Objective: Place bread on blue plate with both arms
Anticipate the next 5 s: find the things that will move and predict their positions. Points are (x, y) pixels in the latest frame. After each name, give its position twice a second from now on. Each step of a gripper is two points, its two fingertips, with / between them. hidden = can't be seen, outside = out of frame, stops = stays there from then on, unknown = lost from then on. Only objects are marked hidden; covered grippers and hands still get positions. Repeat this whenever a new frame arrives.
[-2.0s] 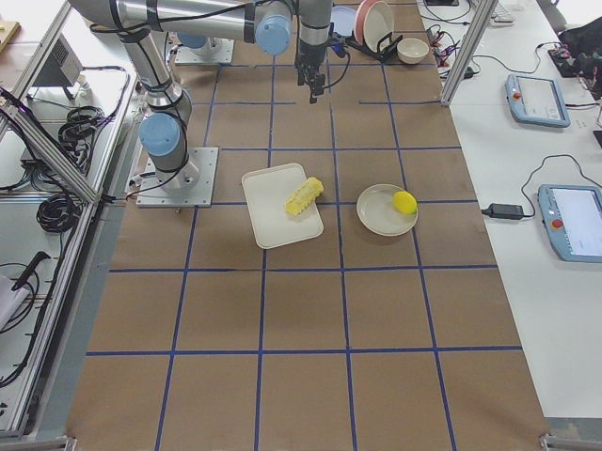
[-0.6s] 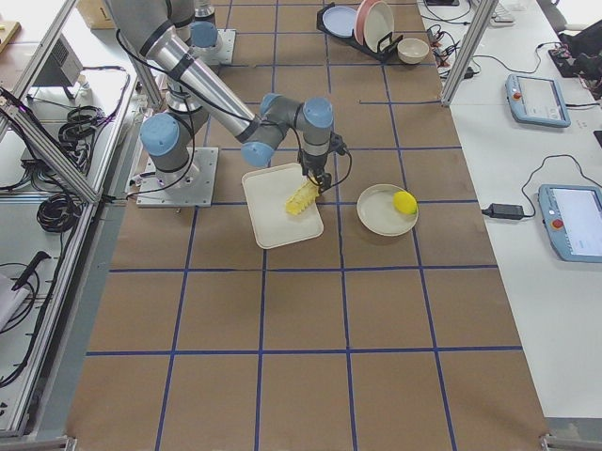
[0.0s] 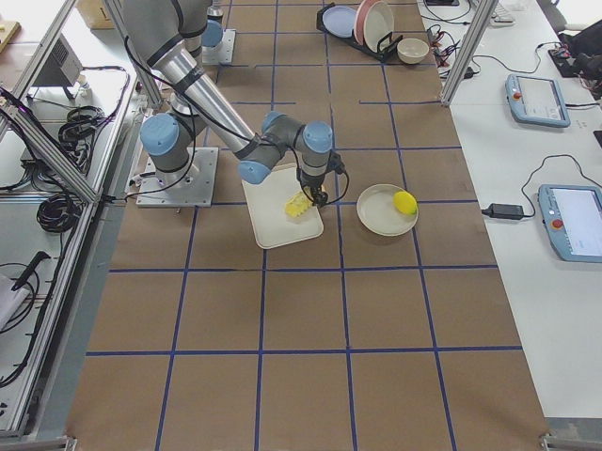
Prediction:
yellow bread: (302, 200) (302, 174) (303, 138) (303, 102) (292, 76) (292, 79) (294, 84) (295, 86) stops
blue plate: (341, 22) hidden hidden hidden (341, 22) (341, 15) hidden hidden (332, 59) (332, 77) (332, 90)
robot's left gripper: outside outside (348, 7)/(346, 9) (342, 19)/(341, 19) (342, 17)/(342, 17) (341, 11)/(341, 11) (328, 0)/(328, 0) (316, 7)/(316, 7) (326, 37)/(326, 38) (330, 68)/(330, 69) (329, 72)/(330, 74)
robot's right gripper: (304, 192)/(317, 208) (314, 186)/(317, 191) (319, 158)/(321, 161) (313, 103)/(314, 106) (301, 78)/(302, 81) (300, 81)/(301, 84) (303, 88)/(304, 91) stops

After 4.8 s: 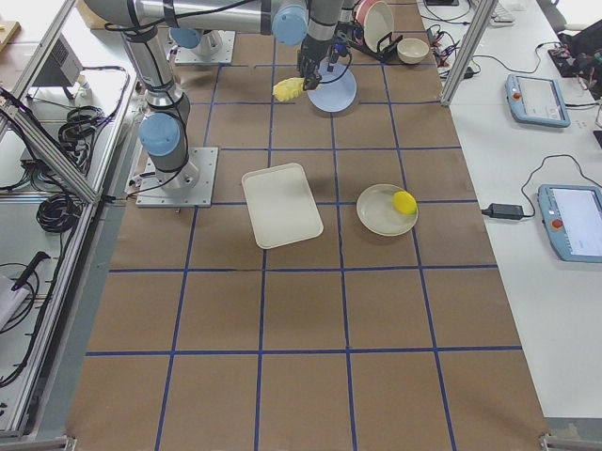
yellow bread: (293, 87) (303, 88) (314, 88) (323, 89) (331, 90) (336, 90) stops
robot's left gripper: (329, 74)/(329, 74) (330, 59)/(333, 66) (323, 17)/(325, 29) outside outside stops
robot's right gripper: (302, 90)/(303, 93) (310, 91)/(311, 94) (322, 90)/(324, 93) (331, 87)/(332, 89) (339, 88)/(340, 91) (341, 85)/(348, 94) (342, 80)/(352, 92) (329, 82)/(340, 96) (315, 82)/(323, 98) (315, 76)/(322, 92) (314, 73)/(322, 90)

